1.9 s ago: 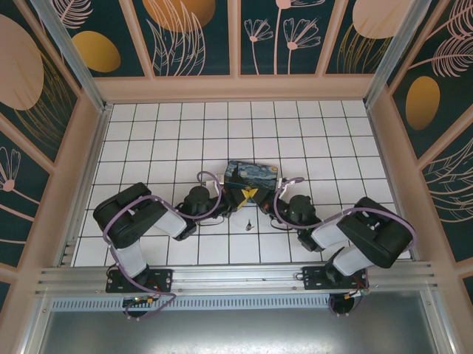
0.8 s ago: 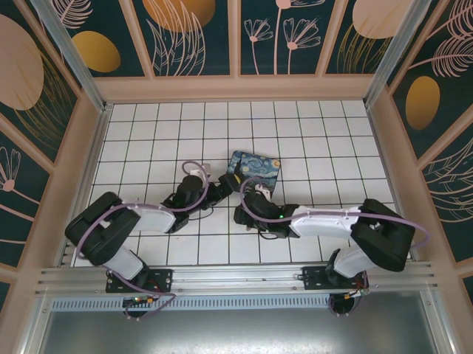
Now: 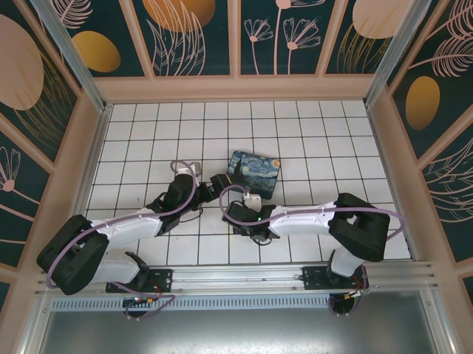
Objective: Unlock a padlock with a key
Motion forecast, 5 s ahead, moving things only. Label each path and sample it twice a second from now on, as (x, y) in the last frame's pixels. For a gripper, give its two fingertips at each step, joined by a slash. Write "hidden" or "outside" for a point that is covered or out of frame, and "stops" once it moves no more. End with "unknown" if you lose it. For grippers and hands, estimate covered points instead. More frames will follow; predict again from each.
robot's left gripper: (212, 187)/(228, 178) (212, 187)/(228, 178) (212, 187)/(228, 178) (217, 189)/(232, 180) (225, 190)/(235, 179) (228, 194)/(238, 182) (231, 194)/(234, 180) (238, 194)/(236, 178) (239, 189)/(236, 178) (238, 187)/(236, 180) (237, 186)/(236, 183)
robot's right gripper: (238, 223)/(250, 222) (240, 225)/(249, 225) (243, 225)/(243, 225) (240, 205)/(240, 205) (249, 189)/(249, 189) (246, 189)/(246, 189) (243, 185)/(243, 185) (236, 180)/(236, 180) (238, 182)/(238, 182) stops

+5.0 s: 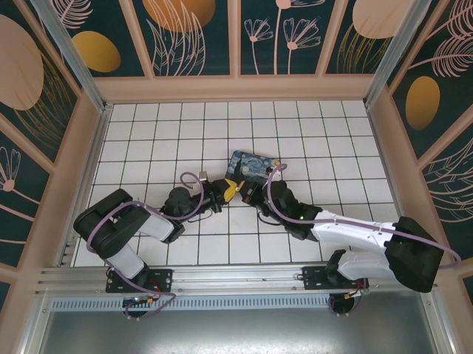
small metal key: (236, 188) (236, 189) (250, 183) (242, 178) (238, 178) (237, 177) (238, 177) (246, 177) (253, 180) (268, 174) (266, 174)
robot's left gripper: (237, 186)/(236, 183) (237, 185)/(237, 184) (239, 174)/(240, 174) (238, 174)/(239, 174) (236, 172)/(236, 172) (237, 171)/(237, 171) (237, 171)/(237, 171) (228, 173)/(234, 168) (224, 182)/(237, 178) (233, 200)/(246, 203) (237, 196)/(251, 200)
robot's right gripper: (241, 183)/(241, 183) (241, 184)/(242, 184) (253, 183)/(259, 186) (246, 177)/(251, 178) (241, 175)/(244, 176) (239, 174)/(241, 175) (239, 174)/(239, 174) (252, 177)/(252, 177) (257, 182)/(257, 183) (272, 167)/(272, 167) (268, 169)/(268, 169)

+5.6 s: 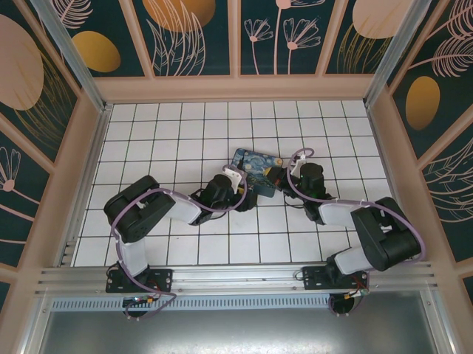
robot's left gripper: (245, 191)/(258, 196) (251, 194)/(262, 199) (253, 192)/(264, 196) (253, 192)/(264, 195) (248, 186)/(261, 191) (250, 188)/(262, 193) (256, 187)/(268, 193) (258, 189)/(268, 192) (257, 189)/(265, 190) (258, 189)/(260, 189) (258, 186)/(264, 186)

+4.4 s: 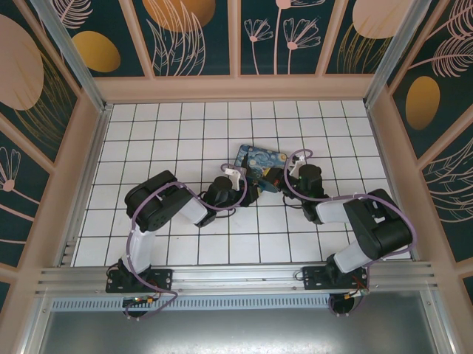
Starry Night patterned tin box: (259, 168) (260, 168) (262, 167) (262, 166) (261, 167) (258, 170) (250, 176) stops
small metal key: (262, 174) (262, 174) (262, 173) (261, 173) (259, 177) (256, 185) (256, 212) (257, 216) (254, 211) (253, 205) (252, 202)
small teal padlock: (254, 184) (255, 184) hidden hidden hidden hidden hidden hidden hidden (248, 198) (248, 198)
robot's left gripper: (258, 189)/(261, 189) (258, 187)/(264, 187) (261, 185)/(267, 184) (261, 184)/(265, 183) (262, 183)/(263, 182) (252, 186)/(253, 186) (244, 192)/(245, 192) (246, 196)/(246, 195) stops
robot's right gripper: (265, 170)/(265, 170) (265, 171)/(265, 171) (265, 170)/(265, 170) (264, 170)/(264, 170) (264, 170)/(264, 170) (259, 182)/(259, 182) (259, 209)/(259, 209) (259, 212)/(259, 212) (256, 207)/(256, 208) (256, 204)/(256, 204) (256, 203)/(256, 203)

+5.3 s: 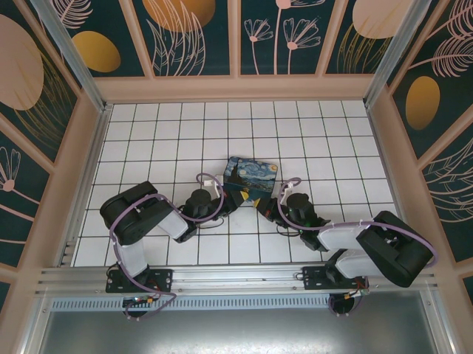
Starry Night patterned tin box: (251, 178) (250, 178) (250, 178) (249, 178) (248, 178) (246, 177) (245, 176) (243, 174) (241, 173) (240, 172) (238, 170)
small metal key: (251, 201) (251, 201) (251, 201) (250, 199) (249, 197) (248, 195) (246, 194) (246, 192) (246, 190) stops
small teal padlock: (248, 198) (248, 198) (248, 198) (246, 197) (245, 196) (244, 195) (243, 193) (243, 191) (242, 191) stops
robot's left gripper: (247, 196)/(247, 195) (247, 196)/(247, 195) (247, 196)/(247, 196) (246, 196)/(246, 195) (244, 192)/(245, 192) (243, 191)/(243, 190) (241, 190)/(242, 189) (241, 186)/(241, 185) (240, 186)/(240, 186) (240, 187)/(241, 186) (238, 184)/(238, 183)
robot's right gripper: (255, 201)/(255, 201) (255, 201)/(255, 201) (254, 202)/(254, 202) (253, 201)/(253, 201) (252, 197)/(252, 197) (252, 194)/(252, 194) (250, 194)/(250, 194) (250, 189)/(250, 189) (249, 188)/(249, 188) (249, 189)/(249, 189) (246, 184)/(246, 184)

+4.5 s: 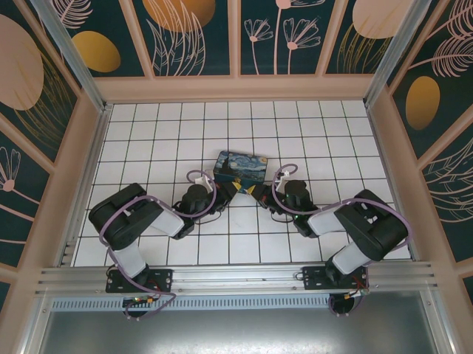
robot's left gripper: (240, 187)/(241, 186) (238, 184)/(238, 183) (237, 183)/(237, 183) (235, 182)/(236, 181) (245, 191)/(246, 190) (242, 198)/(243, 197) (242, 197)/(243, 197) (243, 197)/(243, 196) (242, 193)/(242, 193) (237, 198)/(243, 192) (223, 180)/(238, 173)
robot's right gripper: (249, 189)/(249, 189) (246, 184)/(246, 184) (244, 183)/(244, 183) (241, 181)/(241, 181) (242, 190)/(251, 193) (238, 199)/(249, 196) (248, 209)/(256, 206) (246, 206)/(253, 203) (246, 200)/(246, 200) (243, 202)/(256, 200) (244, 179)/(256, 181)

